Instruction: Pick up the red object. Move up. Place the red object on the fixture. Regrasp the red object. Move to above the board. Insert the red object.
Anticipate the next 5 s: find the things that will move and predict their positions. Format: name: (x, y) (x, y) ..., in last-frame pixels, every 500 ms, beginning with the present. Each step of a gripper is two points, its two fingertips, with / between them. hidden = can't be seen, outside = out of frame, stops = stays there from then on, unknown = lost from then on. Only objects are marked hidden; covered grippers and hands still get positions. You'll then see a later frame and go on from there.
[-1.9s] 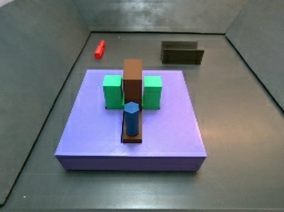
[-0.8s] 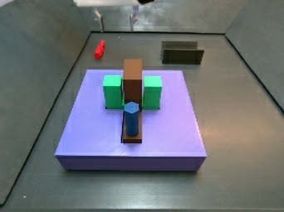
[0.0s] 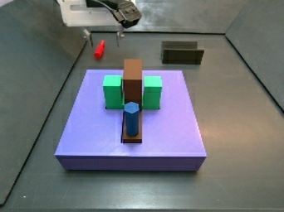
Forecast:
red peg: (100, 50) (100, 50) (100, 50) (100, 50) (100, 50) (100, 50) (99, 50) (99, 50) (97, 38) (107, 27) (118, 24)
gripper: (118, 45)/(92, 46) (115, 47)/(90, 48) (114, 53)/(90, 54) (112, 54)/(87, 55) (107, 56)/(92, 56) (104, 56)/(93, 56) (105, 55)/(94, 56) (104, 55)/(93, 56) (102, 42)/(90, 42) (112, 31)/(100, 31) (124, 25)/(111, 24)

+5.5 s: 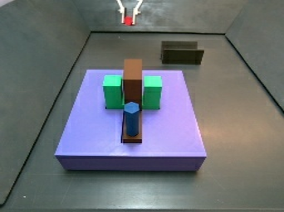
red peg: (129, 21) (141, 23) (152, 24) (162, 24) (172, 34) (182, 38) (189, 44) (187, 44) (185, 44) stops
gripper: (135, 24)/(122, 23) (146, 24)/(133, 23) (156, 24)/(143, 23) (167, 23)/(153, 23) (178, 35)/(164, 35) (190, 37)/(176, 37) (197, 44)/(184, 46) (195, 44)/(182, 46) (193, 43)/(181, 44) (201, 42)/(172, 45) (195, 32)/(167, 39)

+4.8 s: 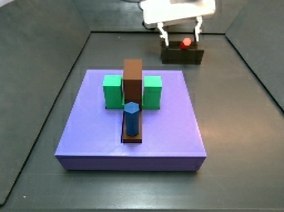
gripper: (196, 41)/(168, 45) (197, 24)/(168, 31) (197, 22)/(169, 25) (207, 20)/(177, 22) (205, 21)/(175, 19) (208, 28)/(178, 24) (207, 24)/(177, 26) (207, 36)/(178, 39) (204, 42)/(176, 46) (195, 42)/(183, 44) (196, 40)/(183, 42)

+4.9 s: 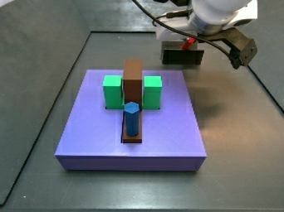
red peg: (188, 43) (188, 45) (190, 42) (196, 14) hidden hidden hidden hidden (146, 4) (150, 15) (148, 40)
gripper: (196, 40)/(183, 42) (196, 42)/(183, 43) (196, 42)/(183, 44) outside outside outside outside outside outside outside (158, 23)/(137, 24)

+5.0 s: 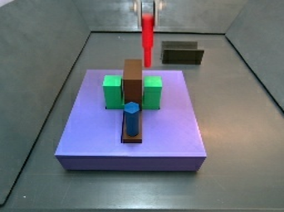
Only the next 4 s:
red peg: (148, 40) (145, 49) (136, 50) (134, 52) (134, 54) (134, 56) (134, 58) (136, 62) (137, 65)
gripper: (158, 23)/(137, 24) (154, 36)/(135, 36) (144, 37)/(125, 37) (143, 40)/(124, 40) (143, 42)/(124, 42) (143, 45)/(124, 45) (145, 47)/(125, 47) (145, 50)/(126, 50) (147, 56)/(129, 56)

